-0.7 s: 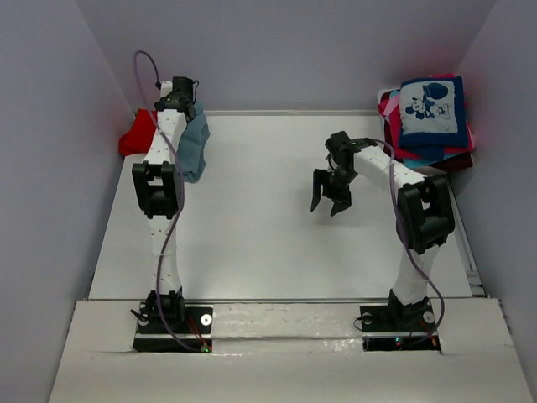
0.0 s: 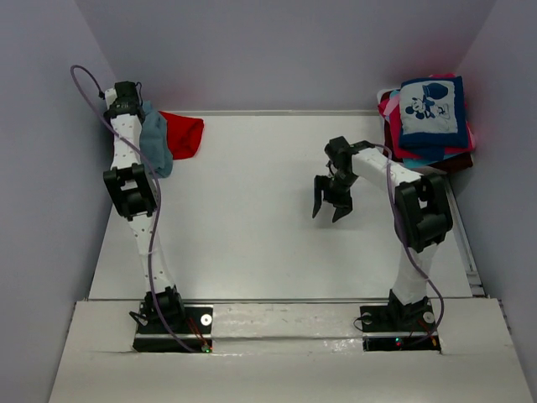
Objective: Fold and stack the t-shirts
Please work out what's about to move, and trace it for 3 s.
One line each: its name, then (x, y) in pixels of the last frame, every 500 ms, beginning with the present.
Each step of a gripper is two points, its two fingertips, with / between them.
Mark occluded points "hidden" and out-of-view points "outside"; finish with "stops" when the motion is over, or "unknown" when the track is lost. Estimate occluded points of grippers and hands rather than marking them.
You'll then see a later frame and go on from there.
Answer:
robot's left gripper: (119, 142)/(123, 141) (115, 153)/(136, 142) (140, 124)/(164, 117) (158, 145)/(182, 139) (217, 170)/(242, 167) (254, 199)/(280, 198) (268, 195)/(293, 195)
robot's right gripper: (313, 217)/(332, 221) (312, 216)/(331, 221) (312, 225)/(330, 230) (312, 219)/(330, 224) (322, 208)/(342, 212) (321, 198)/(344, 205) (315, 190)/(339, 199)

